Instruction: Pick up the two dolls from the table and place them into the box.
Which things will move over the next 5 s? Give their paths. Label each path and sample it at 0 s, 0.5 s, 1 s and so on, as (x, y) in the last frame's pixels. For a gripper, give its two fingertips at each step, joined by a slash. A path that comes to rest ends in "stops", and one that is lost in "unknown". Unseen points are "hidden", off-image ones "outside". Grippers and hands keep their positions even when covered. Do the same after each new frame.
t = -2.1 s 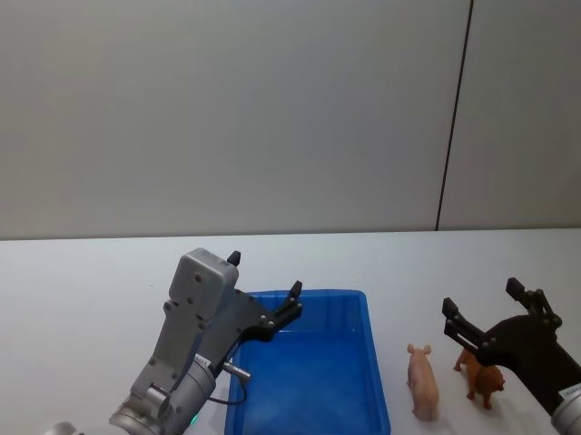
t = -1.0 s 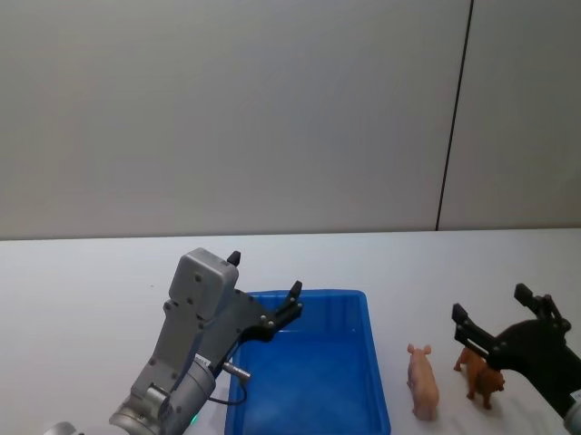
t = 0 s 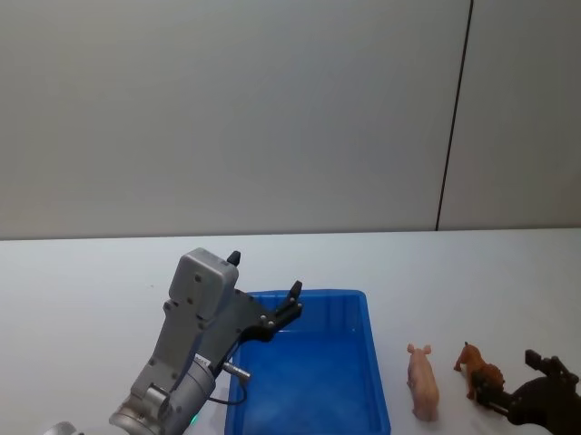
brown toy lion: (479, 374) (479, 374) (479, 374) (478, 357) (459, 314) (409, 301) (363, 347) (317, 393) (299, 411) stops
robot's right gripper: (475, 378)/(526, 357) (469, 388)/(518, 368) (469, 385)/(500, 373) (472, 368)/(494, 360) (454, 326)/(476, 315) (398, 308)/(418, 294) (335, 333)/(359, 313) (331, 341)/(372, 311) (386, 333)/(430, 306) (412, 356)/(458, 331) (410, 380)/(456, 358)

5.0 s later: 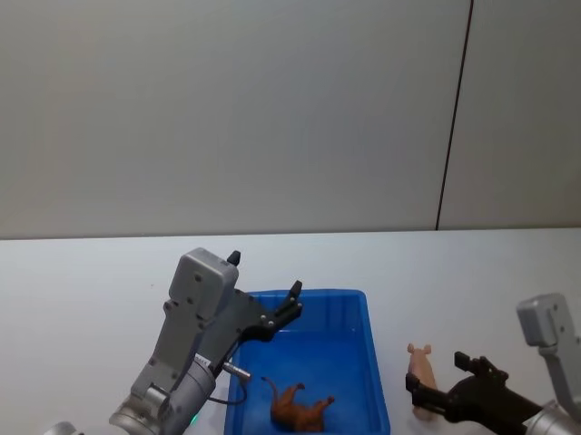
pink toy pig: (422, 382) (422, 382) (422, 381) (421, 366) (415, 325) (377, 316) (330, 350) (307, 372) stops
robot's left gripper: (236, 252)/(294, 281) (236, 253)/(294, 281) (236, 253)/(294, 281) (236, 253)/(294, 281) (236, 253)/(294, 281) (236, 253)/(294, 281) (236, 253)/(294, 281) (236, 253)/(294, 281) (236, 253)/(294, 281) (215, 260)/(274, 289) (175, 290)/(234, 316)
robot's right gripper: (410, 380)/(456, 358) (400, 392)/(446, 372) (405, 394)/(433, 382) (414, 386)/(432, 378) (411, 345)/(429, 336) (372, 319)/(389, 309) (335, 326)/(364, 310) (352, 327)/(396, 301) (394, 334)/(439, 308) (407, 338)/(453, 311) (412, 339)/(458, 312)

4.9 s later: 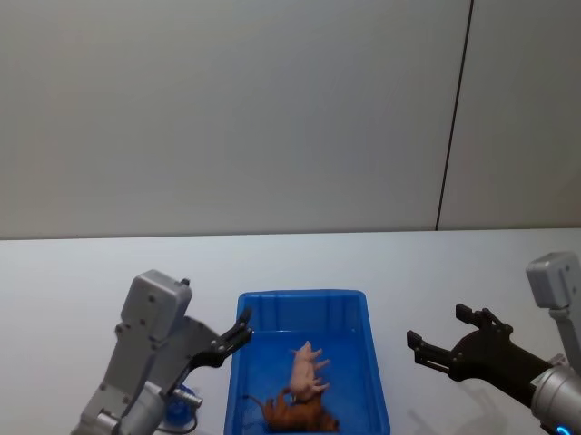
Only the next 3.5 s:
round blue toy: (178, 404) (178, 404) (178, 404) (178, 404) (178, 404) (182, 404) (184, 380) (206, 331)
robot's left gripper: (183, 282)/(242, 309) (157, 319)/(215, 343) (150, 347)/(206, 370) (150, 367)/(204, 390) (157, 379)/(210, 401) (174, 384)/(208, 398) (177, 367)/(198, 376) (194, 309)/(211, 317)

